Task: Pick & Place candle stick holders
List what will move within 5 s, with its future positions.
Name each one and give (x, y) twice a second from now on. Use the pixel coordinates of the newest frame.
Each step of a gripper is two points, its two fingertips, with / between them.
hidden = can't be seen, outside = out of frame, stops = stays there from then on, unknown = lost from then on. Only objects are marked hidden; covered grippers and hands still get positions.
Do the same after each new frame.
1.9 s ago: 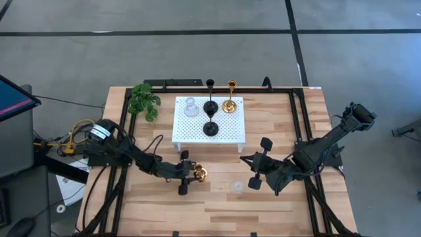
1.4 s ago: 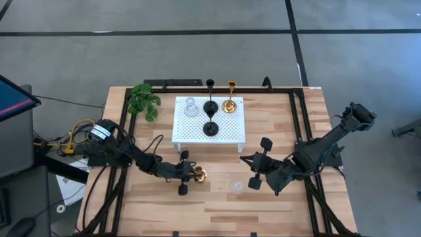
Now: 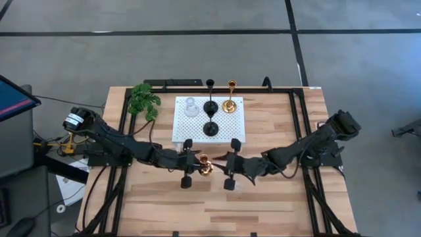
gold candlestick holder: (205, 166) (207, 167) (209, 167) (212, 166) (225, 156) (228, 138) (232, 128) (236, 123) (233, 120) stops
robot's left gripper: (207, 165)/(207, 166) (208, 165)/(208, 166) (213, 168)/(213, 168) (213, 165)/(213, 168) (210, 165)/(209, 169) (201, 167)/(200, 171) stops
robot's right gripper: (211, 164)/(212, 160) (206, 167)/(207, 159) (206, 166)/(206, 161) (208, 164)/(208, 164) (220, 155)/(220, 155) (225, 135)/(225, 135) (228, 121)/(228, 121) (238, 115)/(238, 115) (233, 115)/(233, 115) (227, 115)/(227, 115) (227, 117)/(228, 115)

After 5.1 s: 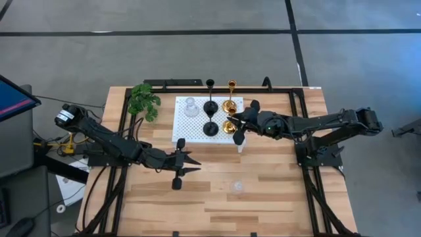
robot's left gripper: (201, 165)/(201, 168) (201, 165)/(201, 168) (196, 177)/(195, 181) (210, 182)/(209, 185) (223, 184)/(222, 187) (232, 185)/(230, 191) (241, 180)/(237, 194) (241, 181)/(237, 195) (241, 179)/(238, 193) (244, 180)/(241, 194) (243, 183)/(241, 191)
robot's right gripper: (227, 118)/(228, 115) (232, 121)/(235, 114) (250, 140)/(252, 132) (255, 148)/(256, 144) stops

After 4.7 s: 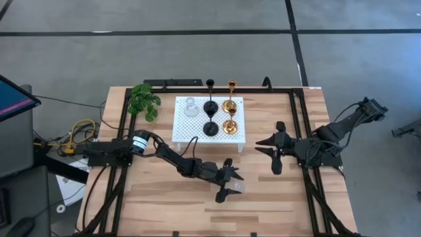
clear glass candlestick holder: (237, 188) (238, 187) (232, 183) (214, 169) (199, 149) (190, 134) (190, 128) stops
robot's left gripper: (244, 181)/(241, 193) (243, 184)/(242, 190) (238, 182)/(237, 188) (221, 169)/(221, 176) (202, 141)/(204, 148) (189, 126)/(192, 131) (191, 119)/(194, 124) (194, 120)/(197, 124) stops

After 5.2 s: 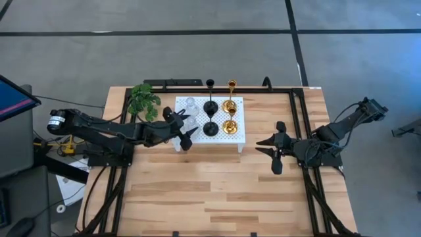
robot's left gripper: (191, 115)/(197, 127) (190, 114)/(197, 128) (188, 114)/(197, 130) (183, 121)/(189, 139) (179, 139)/(180, 149) (177, 154)/(177, 154) (169, 163)/(169, 163) (160, 158)/(160, 158) (158, 156)/(158, 156) (159, 152)/(159, 152) (159, 152)/(159, 152)
robot's right gripper: (256, 148)/(257, 144) (256, 148)/(257, 144) (256, 148)/(257, 144) (256, 148)/(257, 144) (256, 148)/(257, 144) (256, 148)/(257, 144) (261, 146)/(261, 145) (265, 138)/(265, 137) (271, 135)/(271, 135) (279, 132)/(279, 132) (279, 132)/(279, 132)

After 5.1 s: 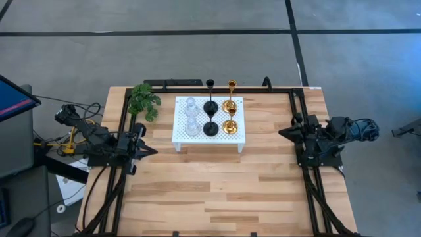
robot's left gripper: (159, 152)/(159, 152) (157, 150)/(157, 150) (153, 146)/(153, 146) (151, 145)/(151, 145) (157, 151)/(157, 151) (163, 152)/(163, 152) (162, 158)/(162, 159) (165, 153)/(165, 153) stops
robot's right gripper: (279, 133)/(279, 132) (279, 128)/(279, 128) (279, 128)/(279, 127) (279, 126)/(279, 126) (280, 126)/(280, 126) (280, 126)/(280, 126) (280, 126)/(280, 126) (280, 126)/(280, 126) (280, 126)/(280, 126) (281, 123)/(281, 122) (281, 123)/(281, 122)

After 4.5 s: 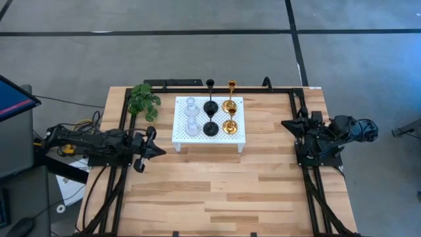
robot's right gripper: (281, 123)/(281, 122) (281, 123)/(281, 122) (284, 120)/(284, 120) (272, 139)/(272, 139) (270, 149)/(270, 149) (267, 151)/(267, 151) stops

